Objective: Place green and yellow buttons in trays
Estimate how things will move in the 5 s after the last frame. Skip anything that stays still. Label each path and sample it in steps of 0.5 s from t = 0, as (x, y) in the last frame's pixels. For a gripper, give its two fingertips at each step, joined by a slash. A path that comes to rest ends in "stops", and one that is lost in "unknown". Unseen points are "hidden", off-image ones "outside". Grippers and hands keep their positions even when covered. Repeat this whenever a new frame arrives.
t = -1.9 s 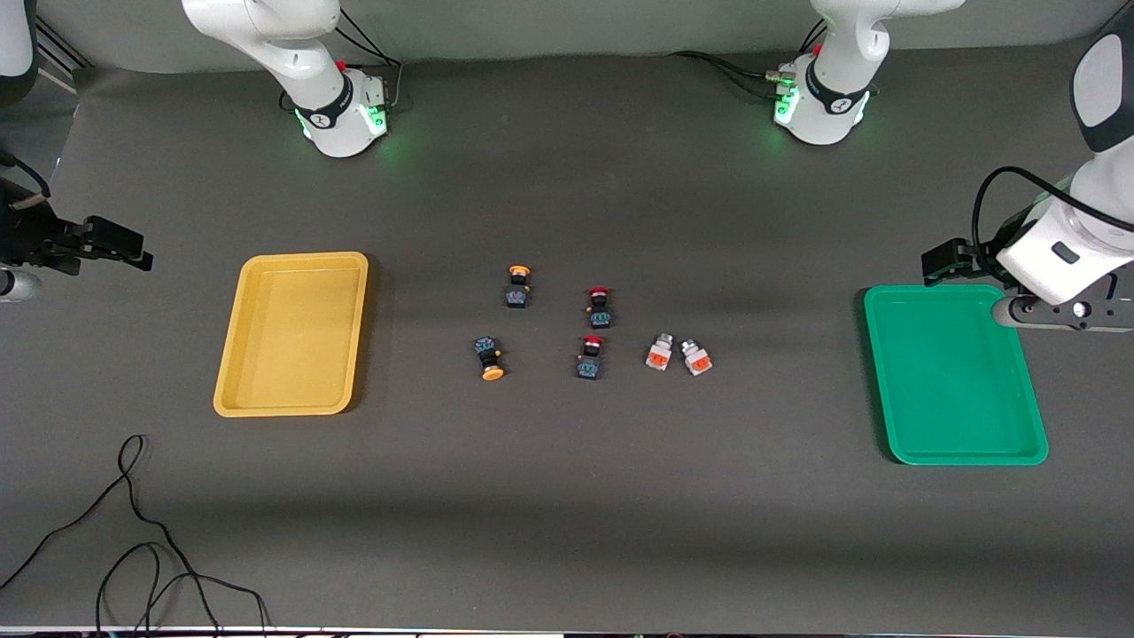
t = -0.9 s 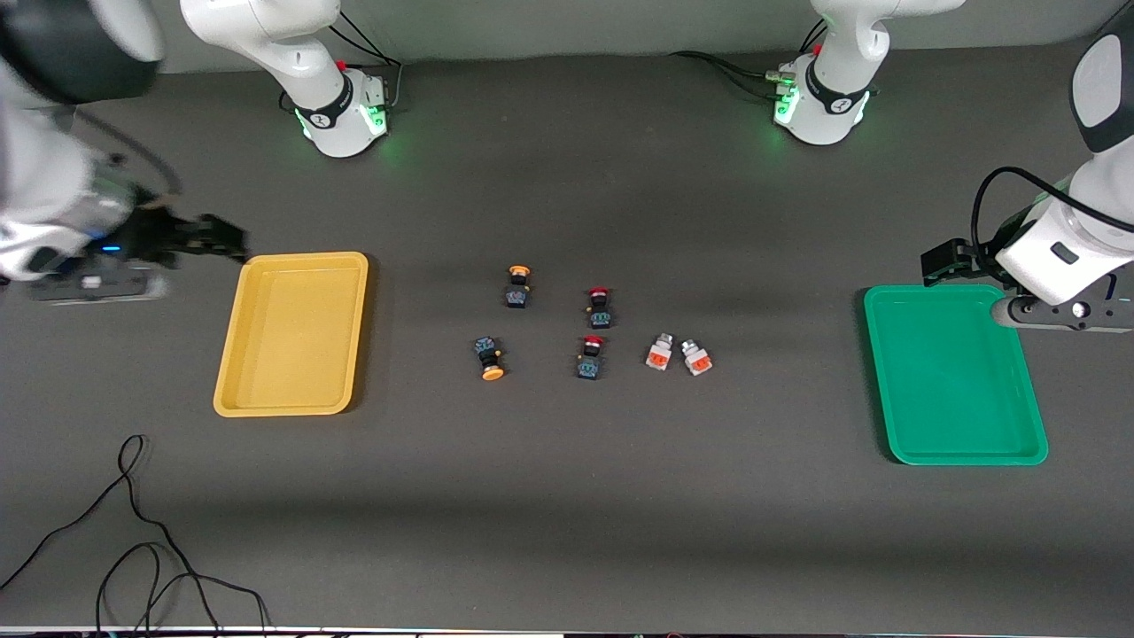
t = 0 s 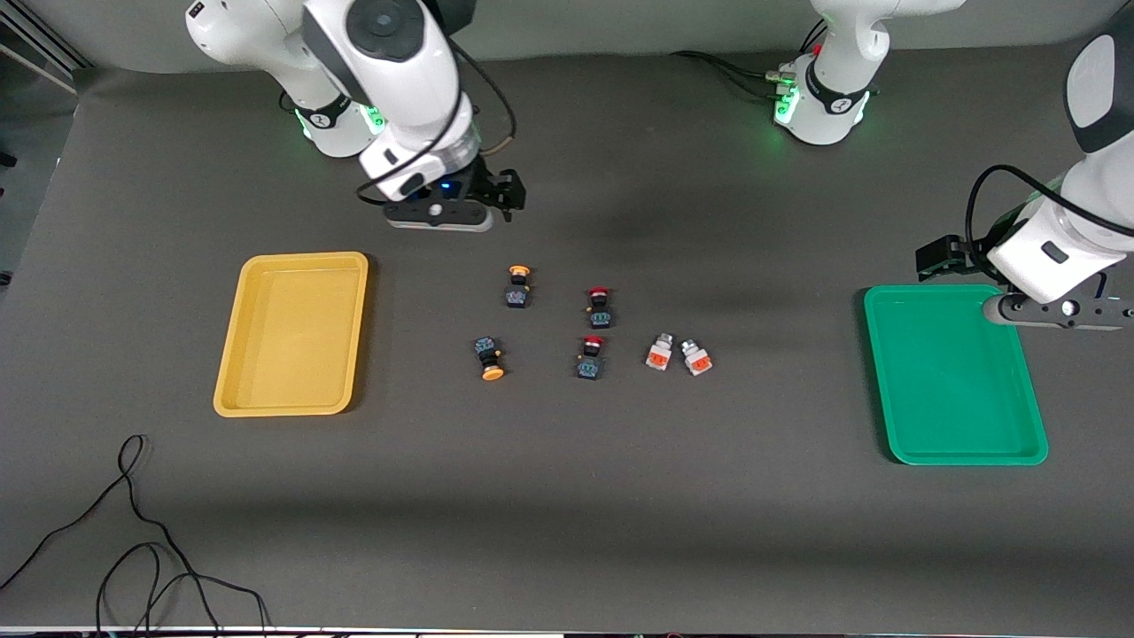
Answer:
black button with yellow cap: (517, 285) (517, 285) hidden hidden hidden hidden (260, 291) (193, 291) (220, 312) (247, 328) (264, 339)
white and orange button: (696, 356) (696, 356) (696, 356) (696, 356) (696, 356) (696, 356) (696, 356) (696, 356) hidden hidden (804, 338)
robot's left gripper: (924, 276)/(996, 279) (923, 272)/(995, 275) (921, 272)/(992, 275) (876, 275)/(943, 278) (776, 303)/(836, 299) (725, 343)/(778, 335) (690, 360)/(736, 352) (682, 367)/(725, 359) (681, 365)/(704, 359) (689, 367)/(709, 361) (774, 341)/(800, 336)
robot's right gripper: (447, 215)/(505, 218) (470, 264)/(520, 266) (497, 296)/(541, 296) (500, 305)/(533, 305) (506, 308)/(525, 308) (485, 293)/(507, 294) (363, 301)/(387, 300) (175, 318)/(199, 313) (217, 337)/(237, 334) (249, 351)/(268, 347) (225, 373)/(269, 360)

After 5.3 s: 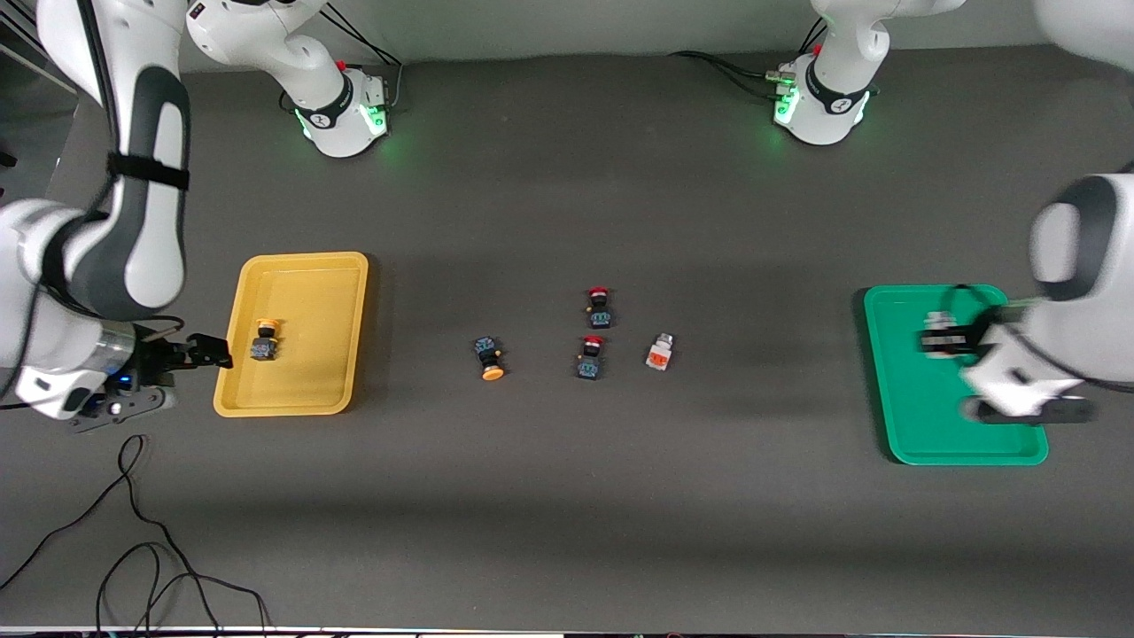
black button with yellow cap: (489, 358) (489, 358) (489, 358) (489, 358) (489, 358) (488, 358) (447, 338) (381, 332) (296, 335) (289, 336) (312, 339)
white and orange button: (939, 331) (1031, 351) (1005, 370) (989, 375) (985, 377) (982, 378) hidden hidden (982, 378) stops
robot's left gripper: (917, 343)/(946, 341) (1023, 354)/(1052, 358) (985, 377)/(1009, 382) (973, 379)/(996, 384) (969, 374)/(1014, 384) (986, 337)/(1042, 350) (867, 340)/(923, 341) (710, 367)/(762, 362) (659, 376)/(708, 377) (657, 361)/(702, 378) (643, 346)/(686, 365)
robot's right gripper: (175, 380)/(229, 363) (285, 361)/(344, 348) (430, 341)/(485, 329) (452, 366)/(500, 358) (467, 370)/(505, 364) (480, 370)/(496, 367) (464, 351)/(482, 348) (333, 336)/(353, 333) (239, 338)/(258, 335) (293, 344)/(308, 342) (298, 345)/(325, 341)

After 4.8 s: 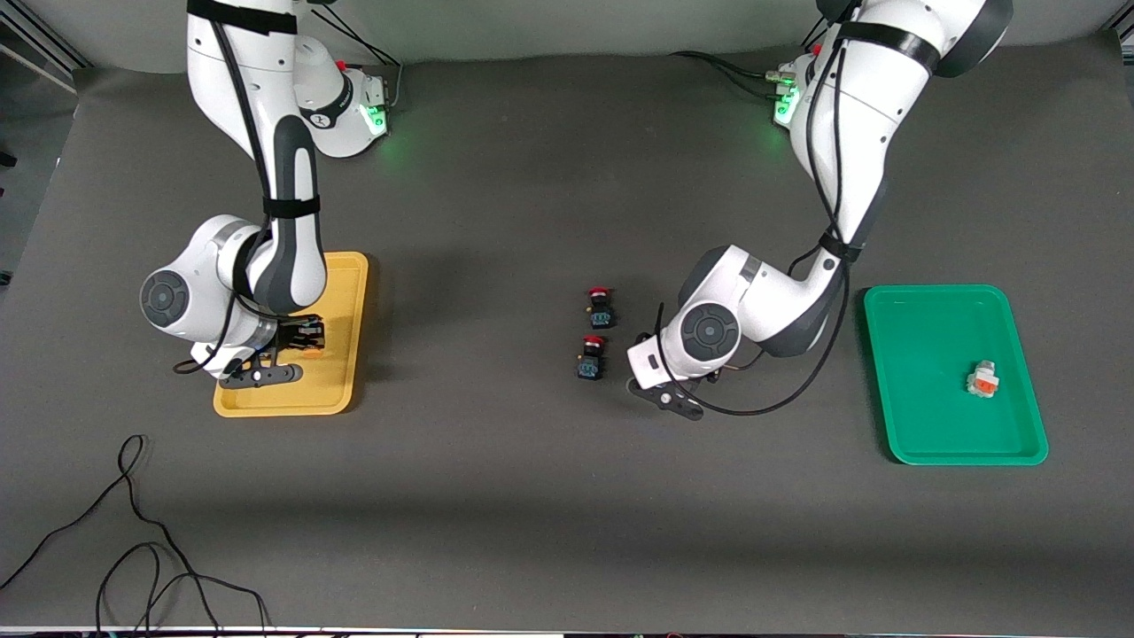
white and orange button: hidden hidden hidden hidden hidden (966, 354) (948, 372) (924, 373) stops
robot's left gripper: (649, 354)/(693, 373) (639, 345)/(681, 364) (646, 353)/(666, 362) (683, 349)/(705, 355) (819, 327)/(848, 328) (939, 351)/(968, 354) (930, 379)/(955, 382) (908, 377)/(930, 380) (907, 376)/(943, 381) (982, 312)/(1051, 319) (1015, 268)/(1096, 277)
robot's right gripper: (303, 345)/(319, 343) (286, 352)/(329, 345) (247, 347)/(298, 333) (197, 328)/(258, 310) (158, 304)/(221, 288) (111, 278)/(175, 263) (90, 265)/(154, 260) (82, 256)/(147, 253) stops

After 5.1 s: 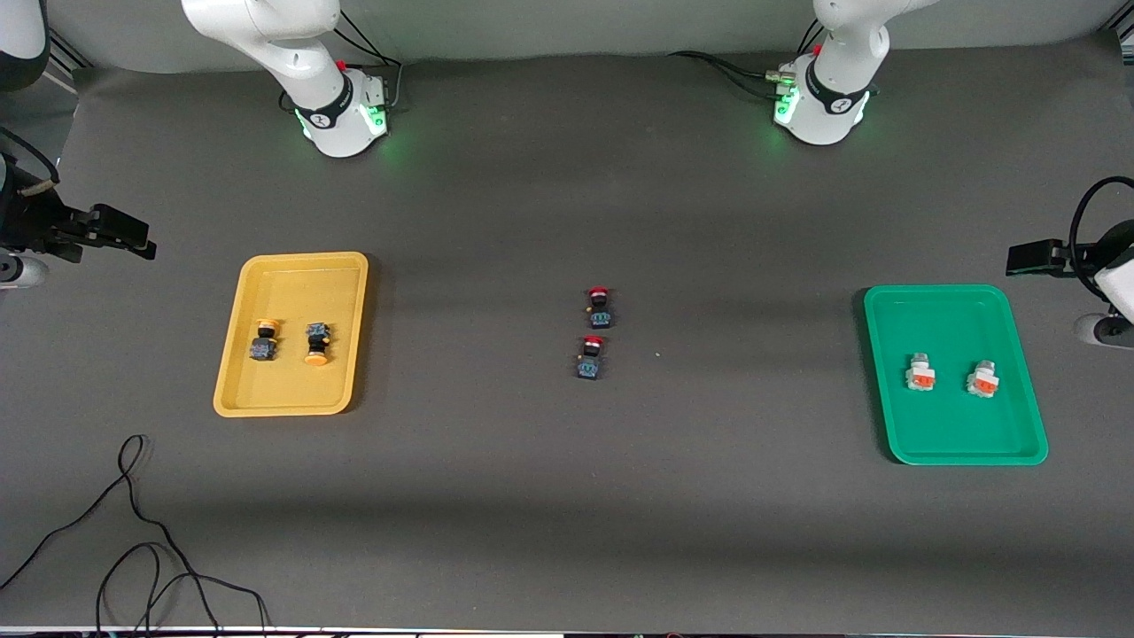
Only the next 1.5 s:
robot's left gripper: (1013, 269)/(1093, 277) (981, 288)/(1058, 299) (966, 273)/(1043, 282) (951, 279)/(1026, 289)

